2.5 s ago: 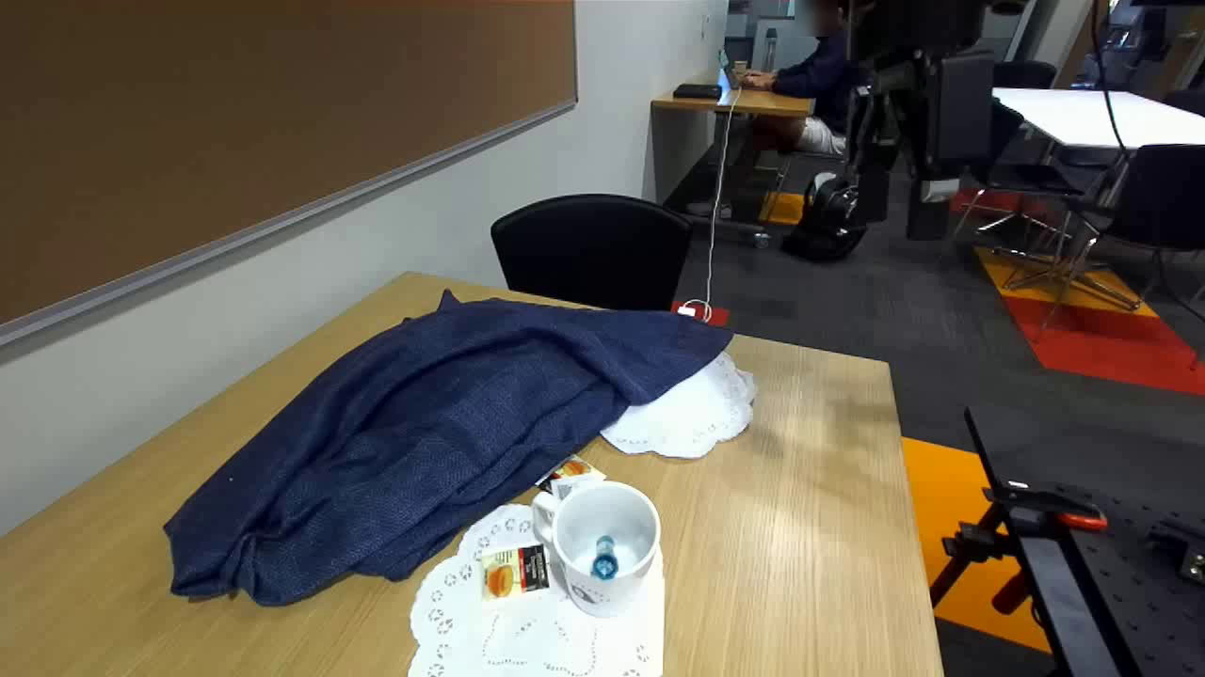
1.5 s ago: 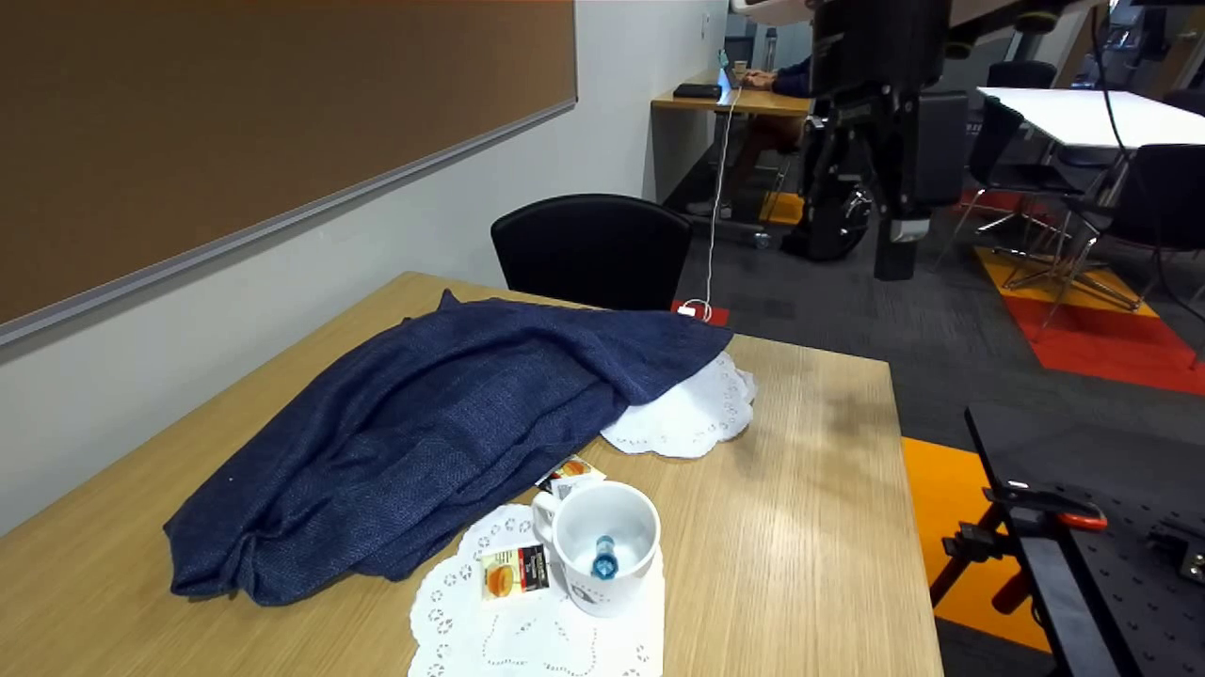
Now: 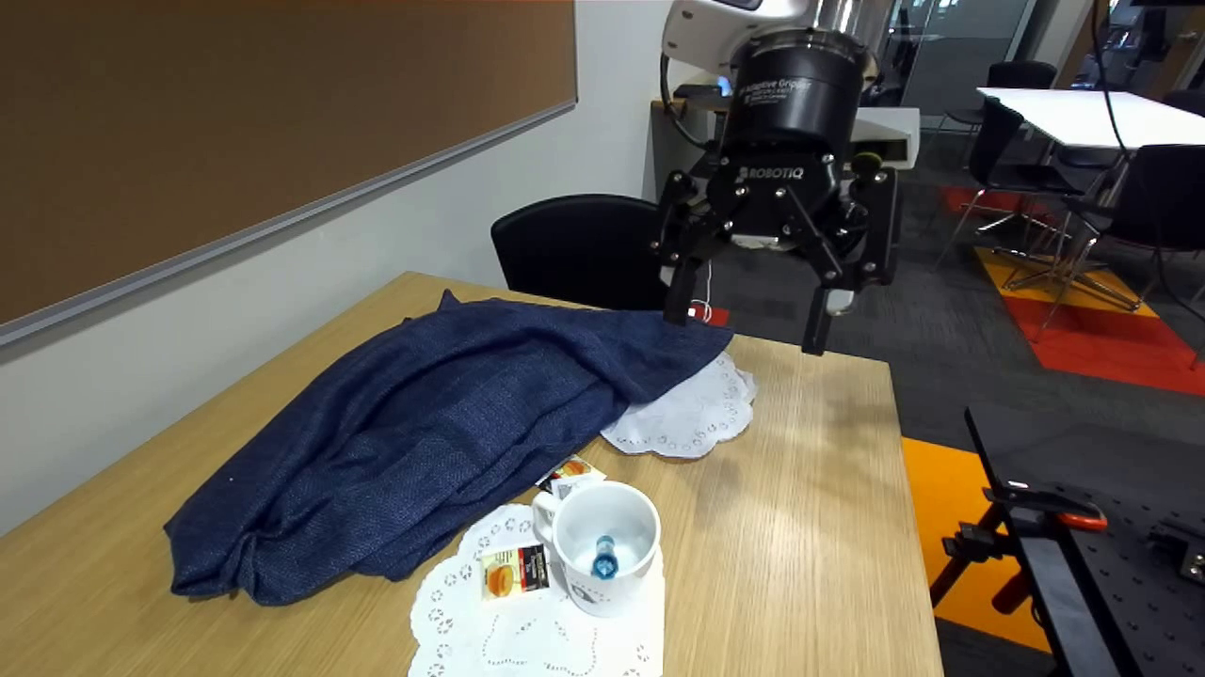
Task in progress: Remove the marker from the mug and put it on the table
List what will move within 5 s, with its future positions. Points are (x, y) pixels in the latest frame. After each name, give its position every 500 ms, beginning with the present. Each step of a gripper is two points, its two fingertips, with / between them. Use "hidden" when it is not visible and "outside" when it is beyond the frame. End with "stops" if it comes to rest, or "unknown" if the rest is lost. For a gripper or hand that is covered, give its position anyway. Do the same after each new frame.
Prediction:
gripper: (677, 325)/(802, 353) (619, 350)/(757, 396) (609, 413)/(744, 462) (603, 458)/(720, 501) (599, 469)/(713, 511) (596, 476)/(681, 510) (597, 508)/(646, 527) (591, 515)/(646, 537) (586, 526)/(640, 546) (581, 541)/(632, 560) (587, 556)/(608, 563)

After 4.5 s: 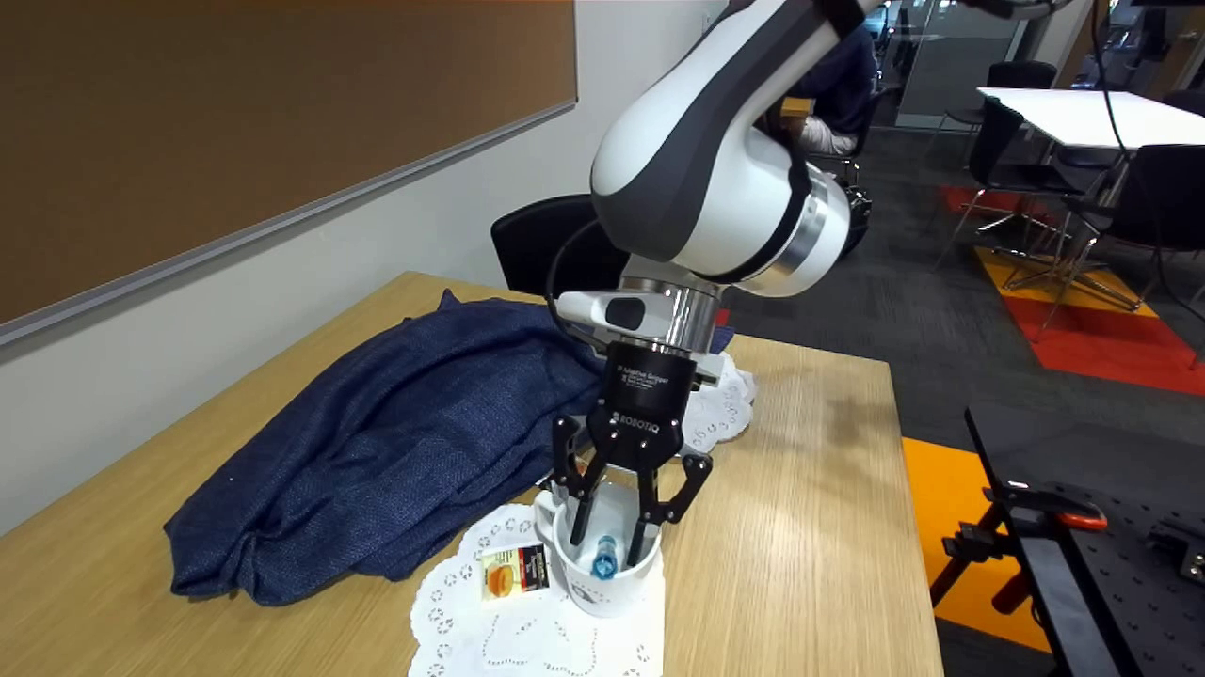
teal and white marker: (604, 555) (596, 553) (607, 518) (675, 447) (744, 376) (748, 369) (751, 378) (763, 390) (776, 401) (783, 423) (774, 470)
gripper: (581, 540)/(633, 559) (587, 556)/(608, 564) (590, 526)/(612, 535) (663, 453)/(688, 463) (734, 369)/(757, 380) (731, 359)/(752, 370) (733, 367)/(752, 377) (728, 366)/(739, 374) (748, 388)/(754, 397) (756, 409)/(760, 420) (747, 459)/(749, 471)

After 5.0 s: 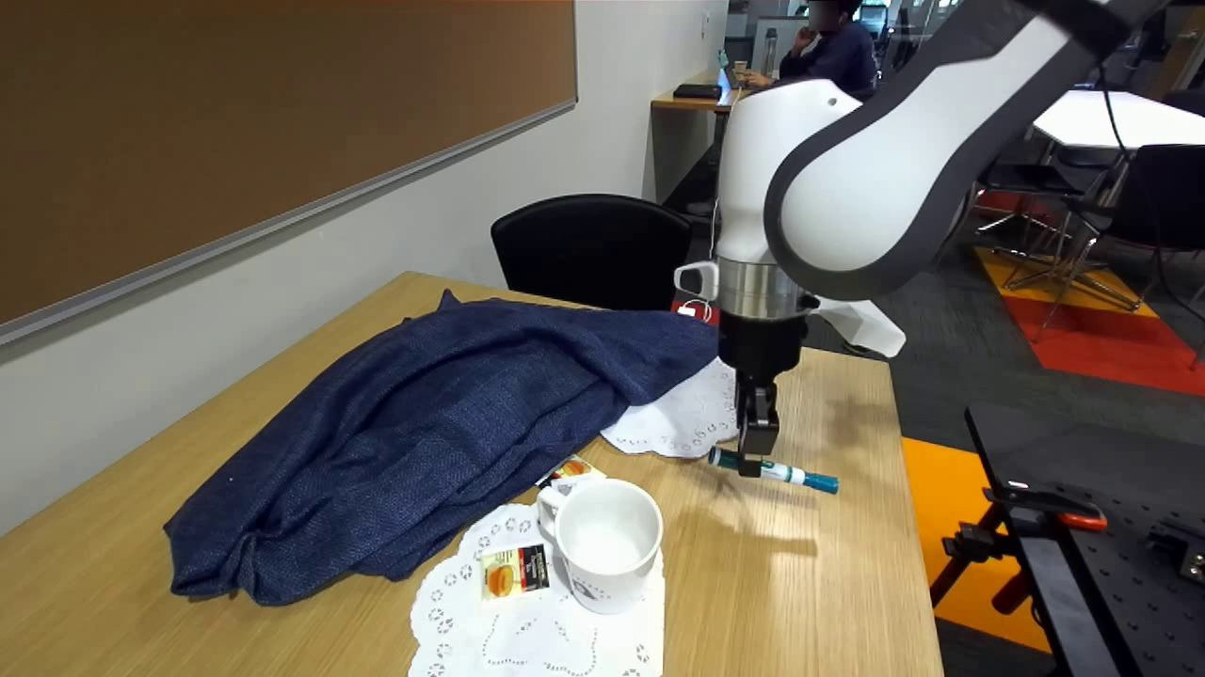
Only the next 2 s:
teal and white marker: (774, 470) (756, 500) (754, 483) (754, 483) (755, 498)
gripper: (747, 459)/(749, 471) (735, 474)/(738, 494) (727, 430)/(732, 475) (745, 352)/(753, 393) (765, 322)/(779, 362)

